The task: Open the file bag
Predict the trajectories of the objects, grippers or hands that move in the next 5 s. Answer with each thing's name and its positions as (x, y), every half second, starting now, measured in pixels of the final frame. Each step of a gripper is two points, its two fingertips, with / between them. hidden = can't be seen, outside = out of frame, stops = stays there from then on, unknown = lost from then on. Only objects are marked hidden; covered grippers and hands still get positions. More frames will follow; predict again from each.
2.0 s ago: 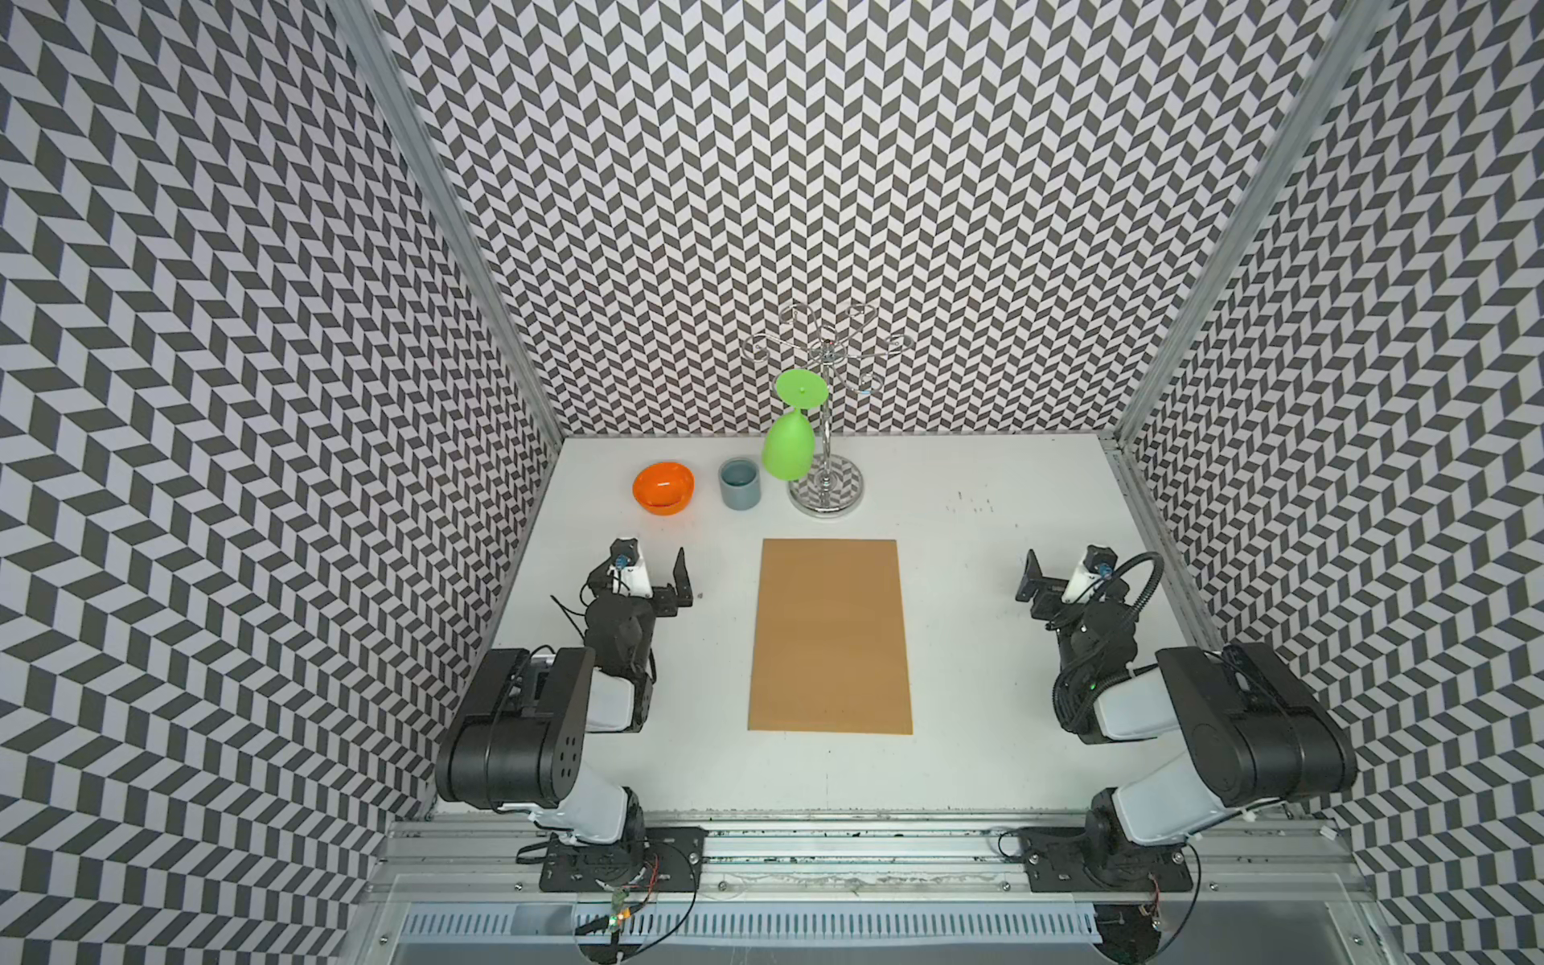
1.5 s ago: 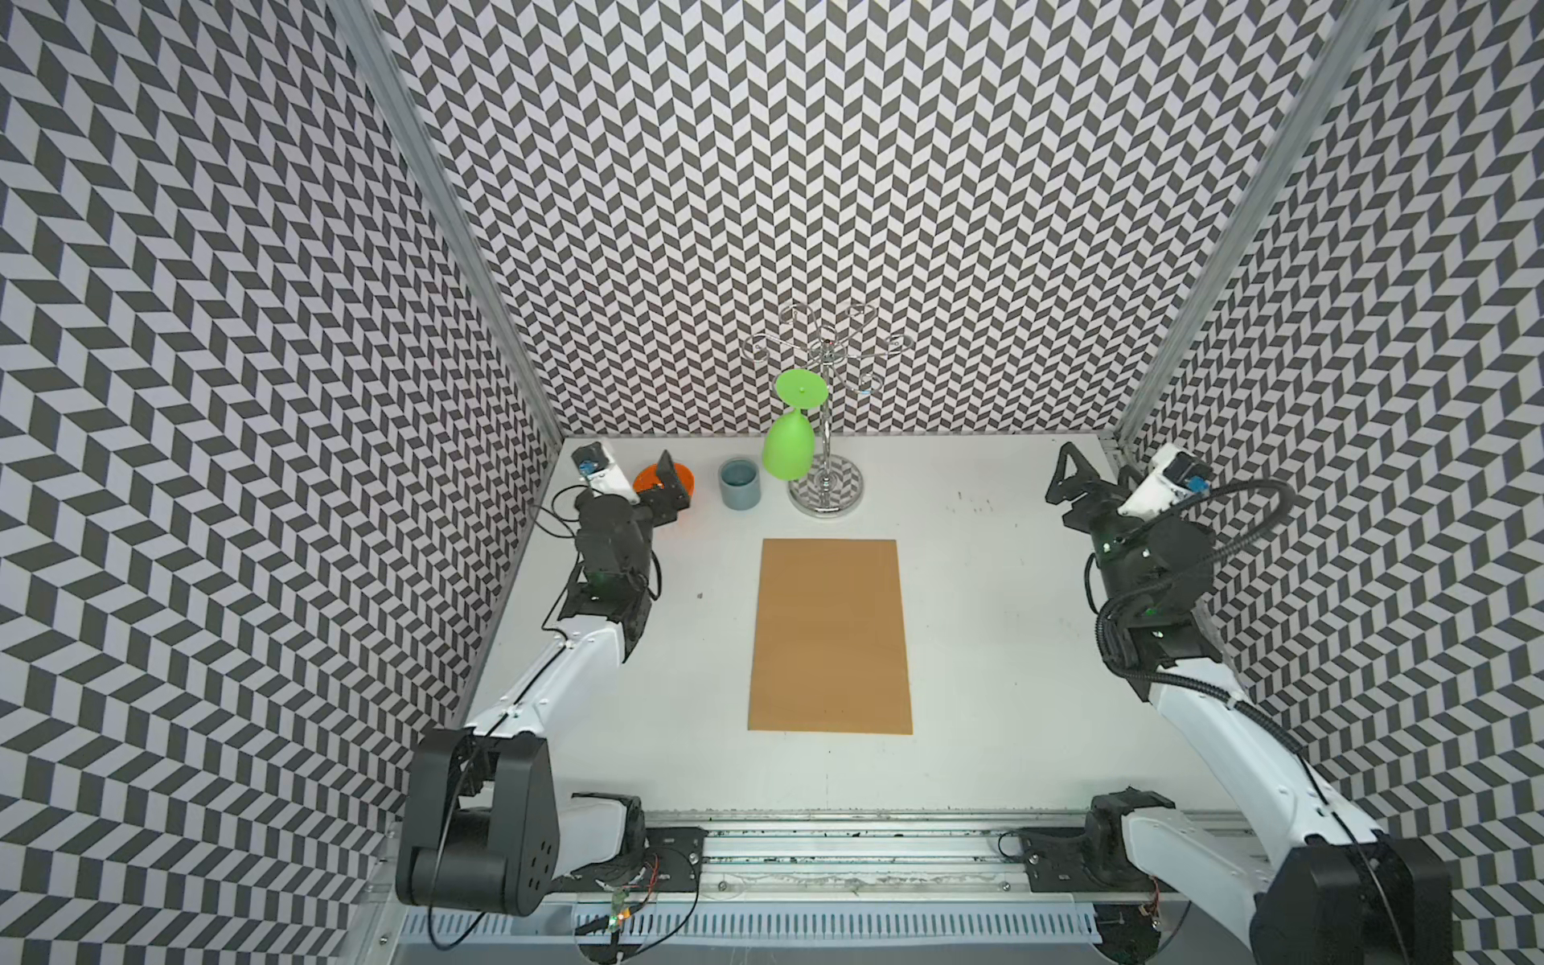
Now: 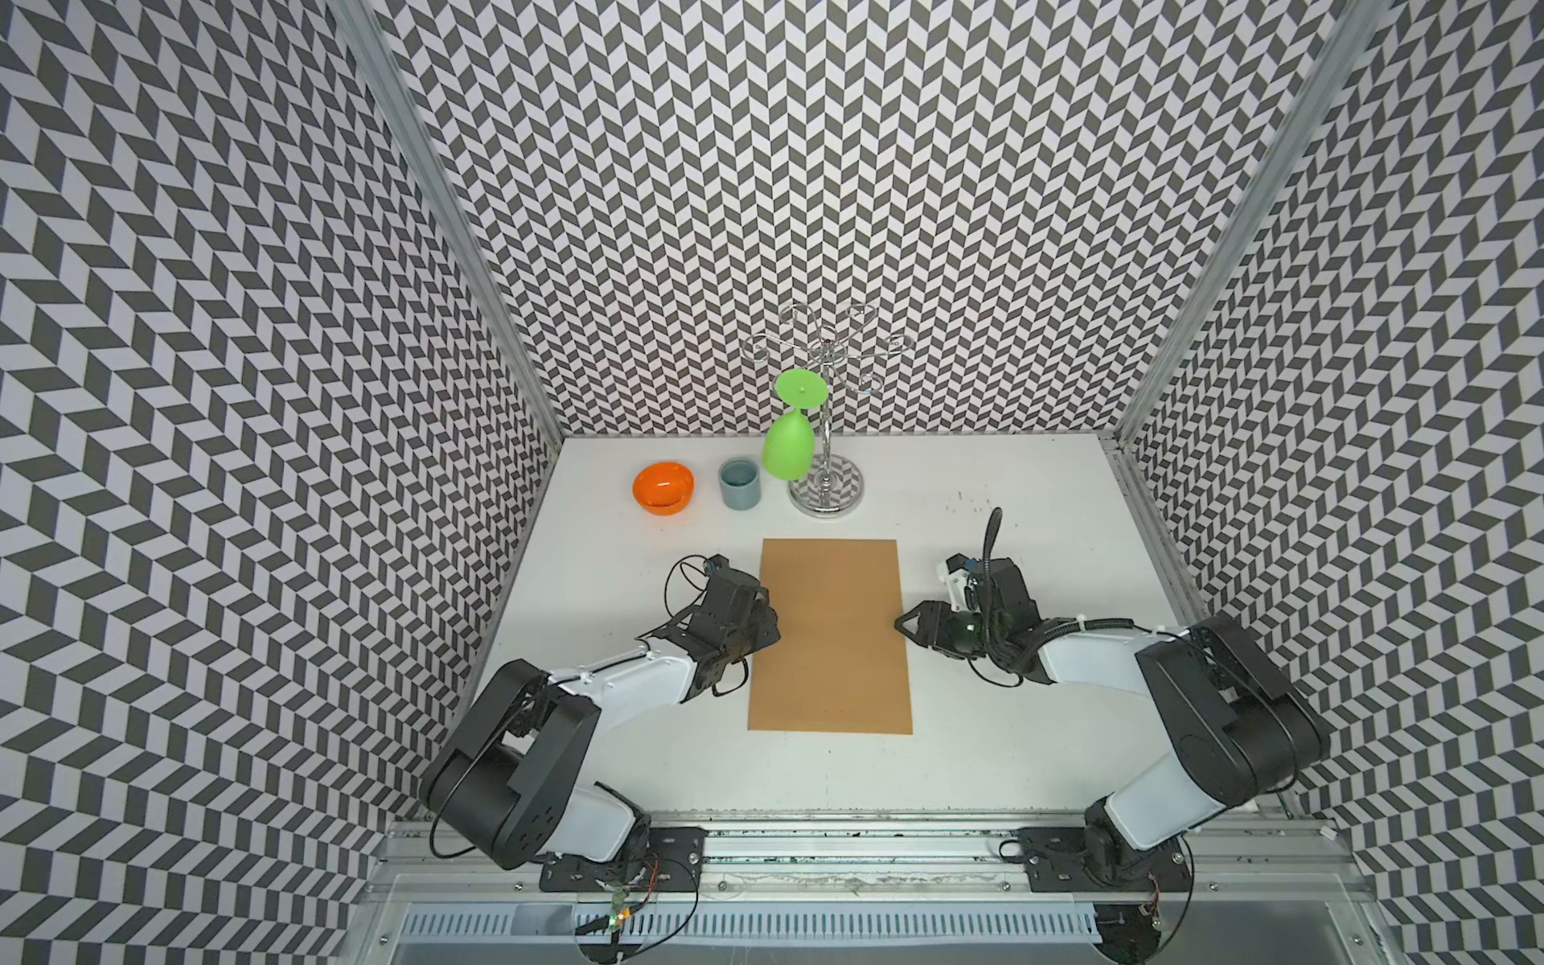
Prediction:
brown paper file bag: (830, 632) (826, 631) (830, 616) (886, 553) (989, 517) (964, 562) (910, 597) (911, 623) (890, 628) (905, 620) (921, 614)
robot's left gripper: (756, 623)/(774, 614) (761, 632)/(772, 626) (763, 629)/(778, 621) (743, 552)/(771, 538) (750, 566)/(777, 554) (747, 587)/(770, 575) (714, 613)/(733, 596) (713, 618)/(735, 591) (779, 600)/(797, 580) (808, 616)/(819, 605) (811, 615)/(821, 604)
robot's right gripper: (895, 625)/(916, 633) (888, 627)/(898, 632) (887, 621)/(888, 622) (930, 517)/(932, 517) (1000, 483)/(1003, 483) (940, 524)/(942, 524) (843, 585)/(845, 584) (845, 638)/(847, 637) (833, 634)/(835, 633) (814, 640)/(832, 634) (846, 585)/(903, 578)

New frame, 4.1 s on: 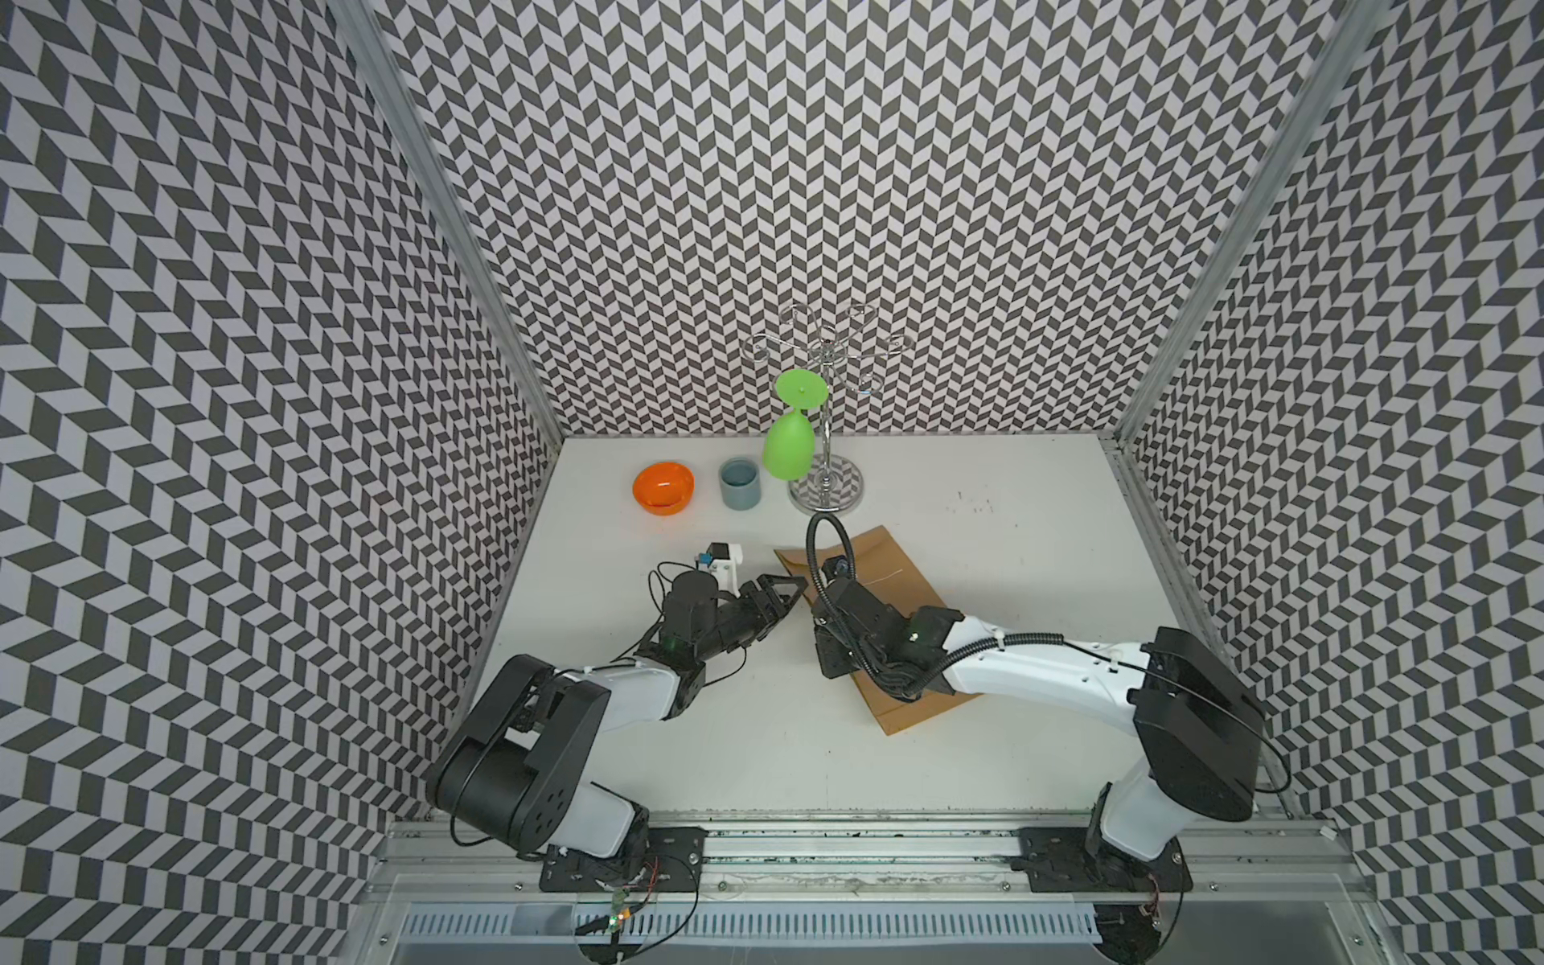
brown paper file bag: (881, 627) (913, 617) (923, 612) (932, 609) (906, 621) (888, 623) (871, 625) (866, 625) (864, 624) (865, 616) (866, 608)
robot's left gripper: (792, 599)/(807, 583) (808, 610)/(818, 600) (809, 614)/(821, 602) (796, 615)/(815, 602) (809, 610)/(827, 602) (820, 634)/(833, 629) (819, 632)/(831, 627) (812, 629)/(833, 621) (792, 602)/(811, 595) (789, 631)/(805, 624) (782, 605)/(807, 593)
robot's right gripper: (829, 635)/(830, 635) (798, 645)/(847, 629) (914, 535)/(971, 544) (992, 555)/(1037, 579) (946, 580)/(982, 594) (929, 631)/(950, 641) (923, 627)/(941, 636) (921, 621)/(943, 631) (926, 621)/(944, 630) (924, 624)/(927, 626) (924, 608)/(925, 608)

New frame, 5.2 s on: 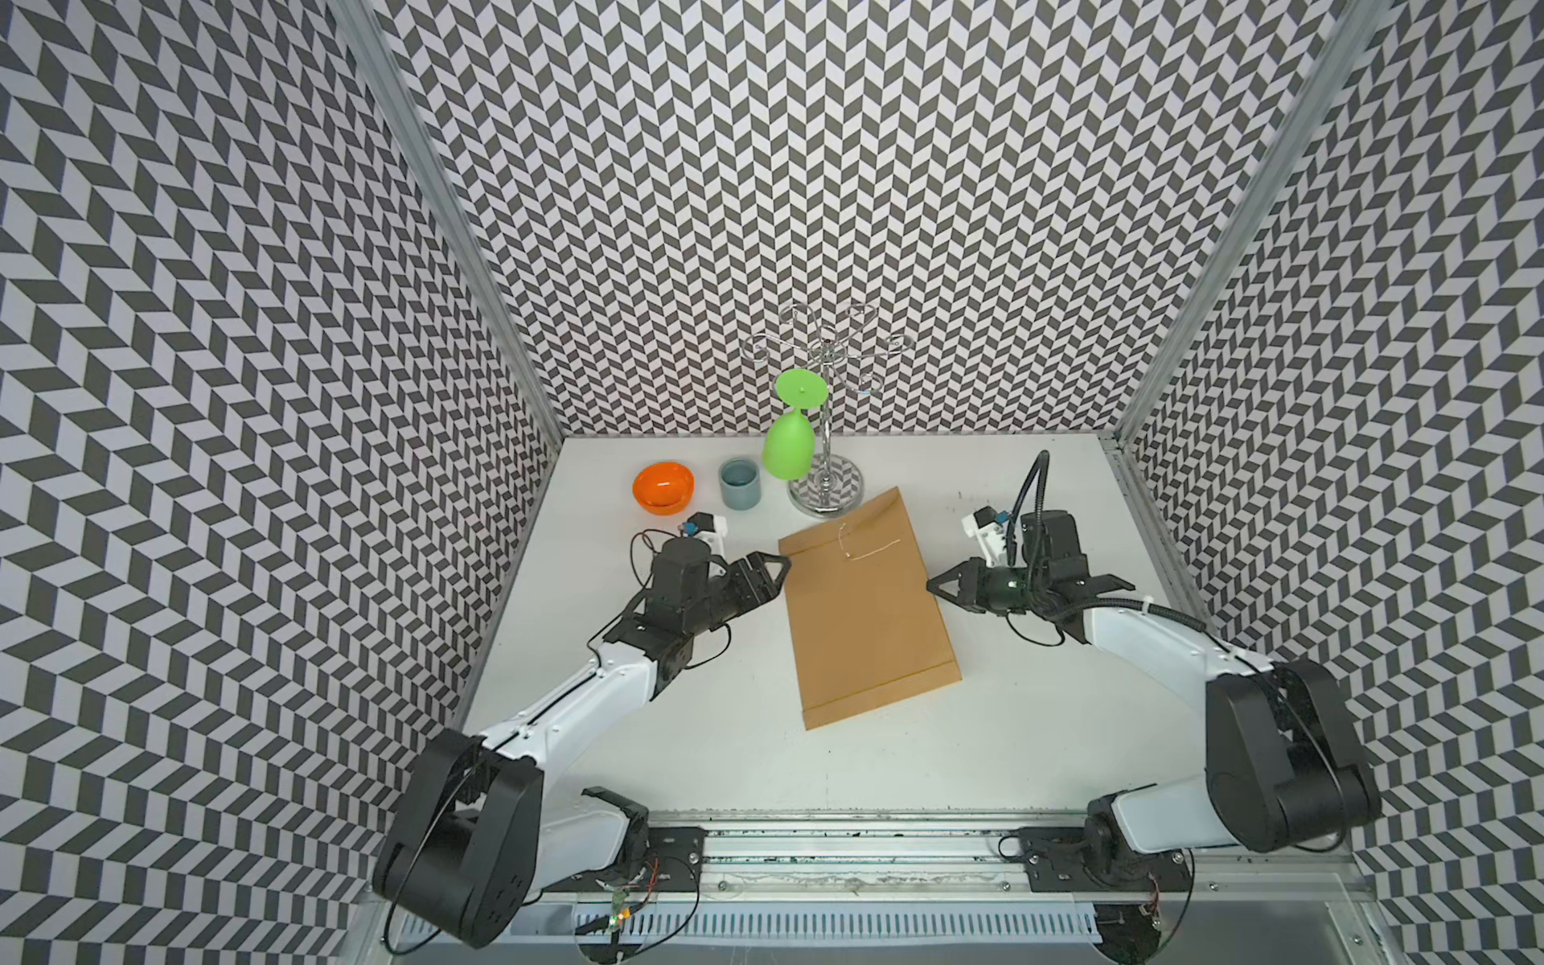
brown paper file bag: (866, 606) (878, 591) (873, 603) (876, 610) (866, 625) (850, 647) (835, 668) (849, 659) (856, 647) (855, 630) (859, 631)
robot's left gripper: (761, 578)/(789, 563) (764, 552)/(782, 538) (858, 489)/(886, 484) (881, 503)/(916, 499) (856, 516)/(893, 512) (805, 586)/(834, 582) (750, 687)/(780, 680) (768, 676)/(771, 675) (771, 630)/(771, 629) (767, 600)/(806, 589) (862, 536)/(901, 530)
robot's right gripper: (927, 585)/(928, 586) (921, 557)/(923, 557) (911, 561)/(913, 561) (903, 556)/(905, 556) (900, 553)/(902, 553) (907, 574)/(947, 573) (886, 609)/(918, 609) (880, 605)/(901, 605) (903, 618)/(905, 618) (903, 597)/(905, 597) (908, 582)/(910, 582)

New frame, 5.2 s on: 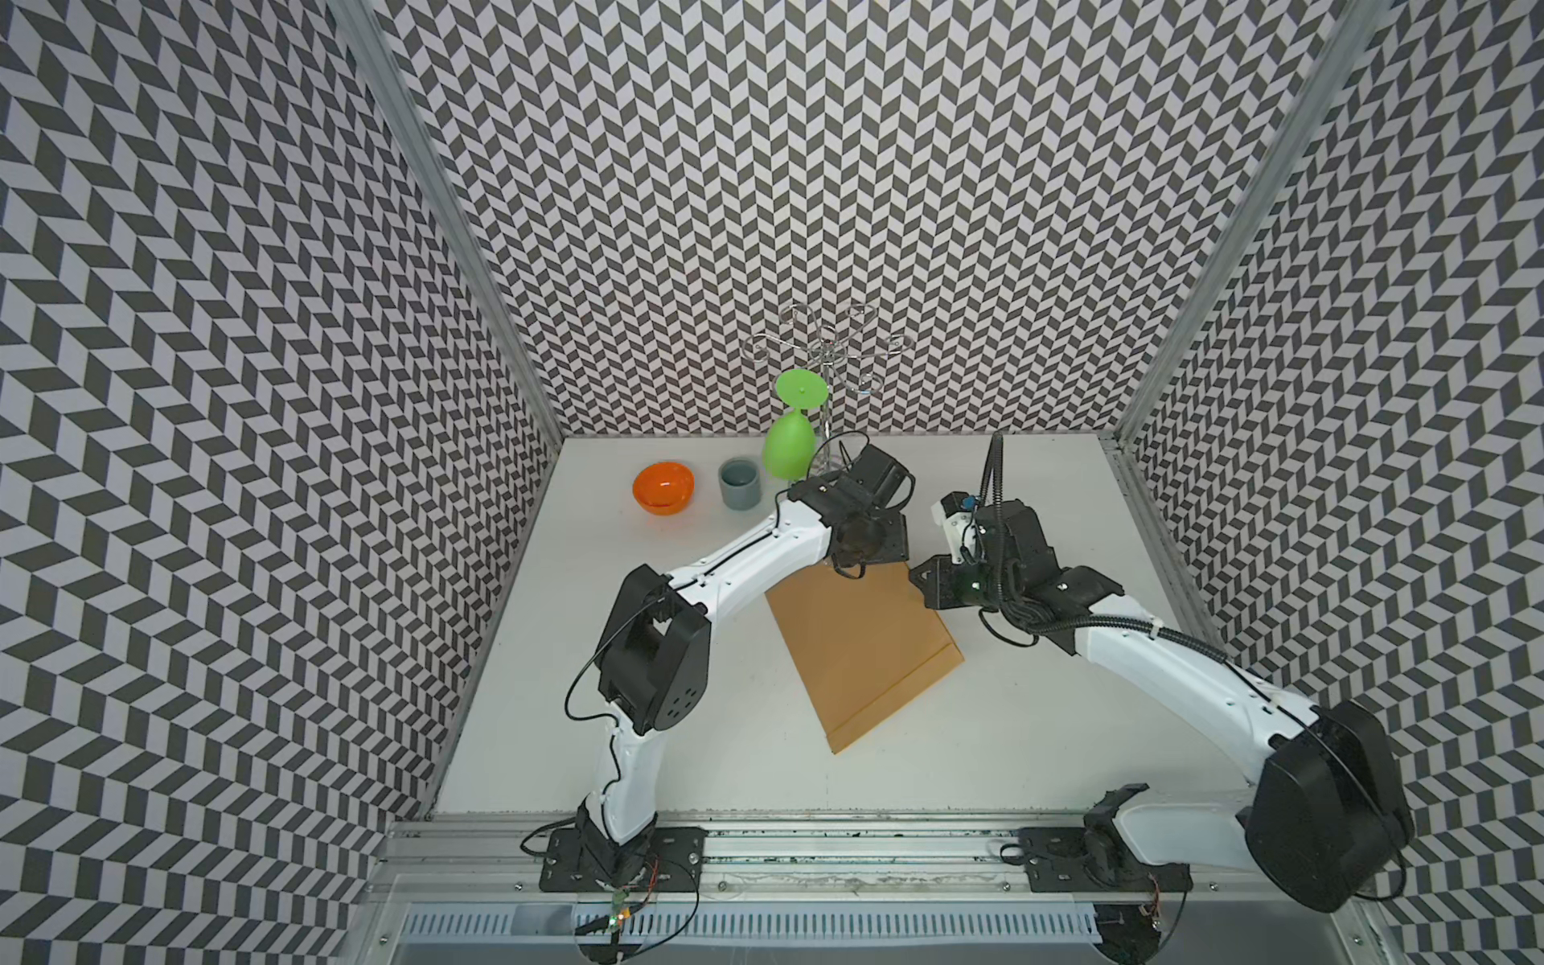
brown paper file bag: (861, 634) (864, 637) (854, 654) (852, 656) (853, 655) (854, 652) (865, 623) (881, 584) (883, 543) (890, 541) (885, 564)
robot's left gripper: (869, 550)/(904, 546) (885, 529)/(902, 527) (853, 506)/(880, 506) (773, 651)/(774, 651) (779, 646)/(779, 646) (782, 641)/(783, 641) (732, 600)/(760, 582) (777, 459)/(804, 445) (802, 422)/(838, 426) (775, 389)/(789, 426) (794, 432)/(797, 475)
robot's right gripper: (909, 575)/(911, 575) (909, 573)/(911, 573) (912, 566)/(916, 565) (904, 583)/(933, 589) (890, 595)/(906, 597) (895, 600)/(897, 600) (905, 566)/(906, 566) (914, 533)/(916, 533) (909, 495)/(911, 495) (912, 499)/(913, 498) (917, 520)/(918, 519)

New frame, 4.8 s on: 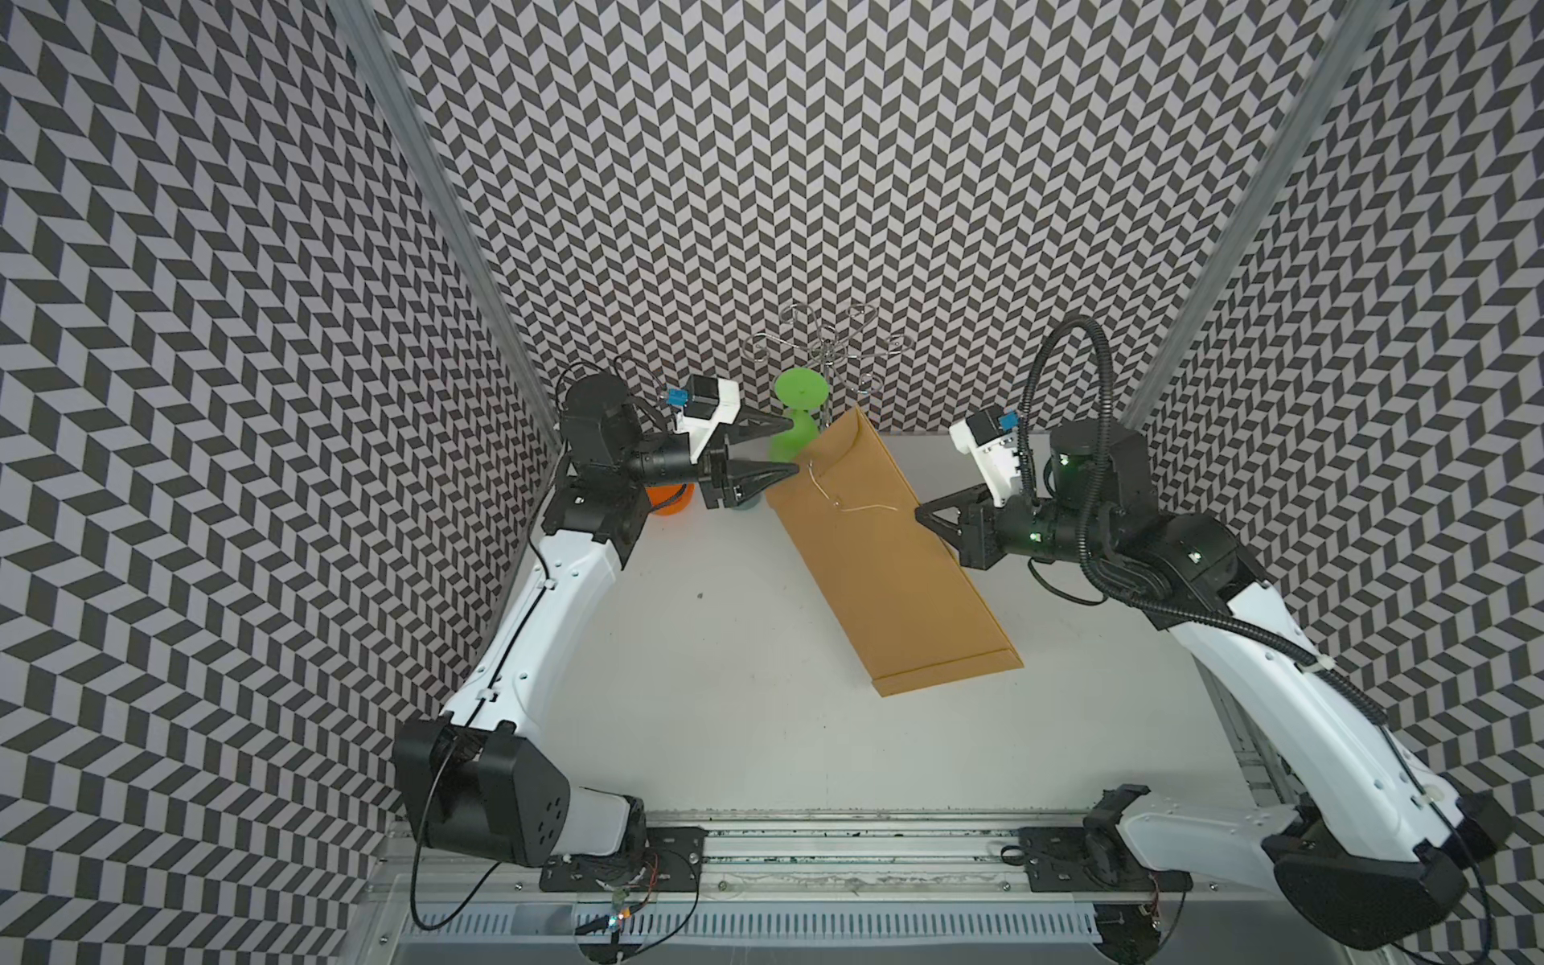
brown paper file bag: (890, 557) (876, 577) (871, 589) (871, 591) (839, 538) (860, 564) (879, 585) (883, 603) (898, 538) (873, 490) (861, 511)
robot's left gripper: (792, 424)/(797, 466) (799, 440)/(798, 488) (817, 457)/(809, 498) (830, 489)/(830, 490) (829, 489)/(829, 490) (821, 491)/(821, 492) (833, 504)/(833, 505) (838, 466)/(834, 515) (703, 435)/(732, 468) (783, 524)/(769, 557) (805, 551)/(804, 553)
robot's right gripper: (916, 513)/(918, 512) (909, 534)/(910, 533) (906, 548)/(907, 547) (905, 549)/(906, 548) (908, 571)/(941, 535) (937, 540)/(976, 501) (892, 549)/(908, 525) (893, 542)/(894, 540) (940, 493)/(941, 491) (962, 434)/(963, 433) (945, 448)/(945, 447)

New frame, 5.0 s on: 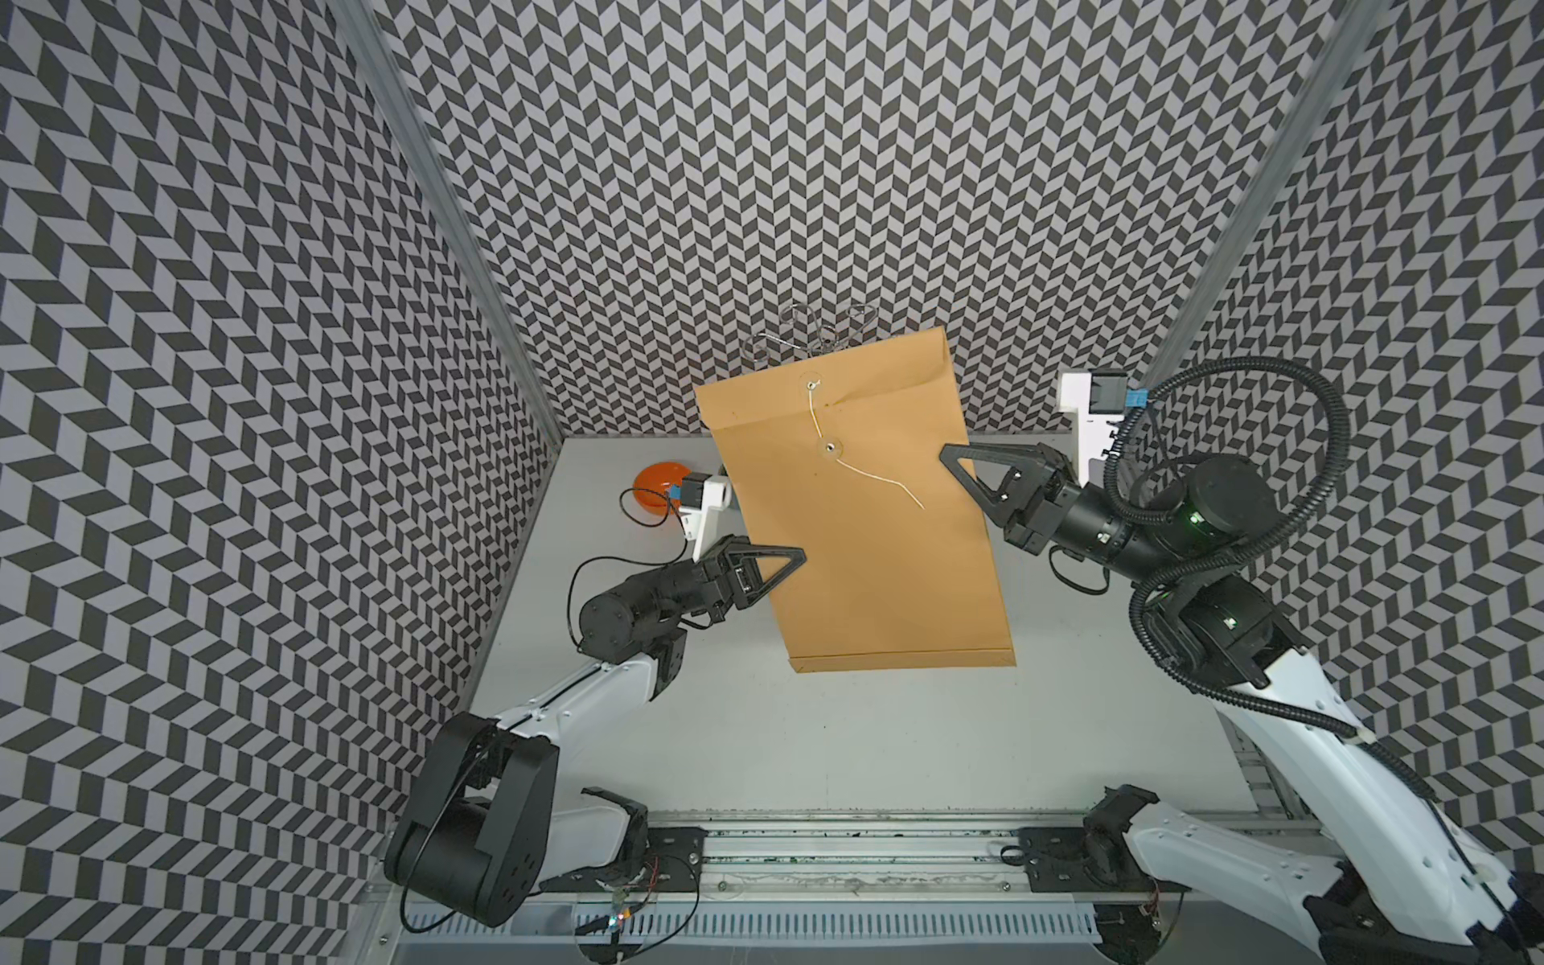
brown paper file bag: (861, 511) (872, 515) (882, 518) (893, 521) (889, 521) (894, 519) (876, 499) (871, 497) (876, 504) (859, 507) (878, 504)
robot's left gripper: (805, 551)/(804, 553) (821, 534)/(821, 535) (833, 555)/(833, 556) (834, 570)/(835, 572) (836, 580)/(837, 581) (834, 571)/(834, 572) (818, 545)/(819, 546) (814, 547)/(815, 548) (829, 572)/(829, 574) (831, 587)/(831, 588) (816, 558)/(816, 559)
robot's right gripper: (945, 448)/(945, 447) (976, 468)/(1020, 455) (972, 525)/(1005, 497) (945, 531)/(975, 504) (937, 536)/(955, 517) (933, 531)/(934, 530) (966, 534)/(967, 532) (934, 540)/(960, 512) (892, 546)/(911, 518) (877, 539)/(885, 527) (873, 535)/(874, 533)

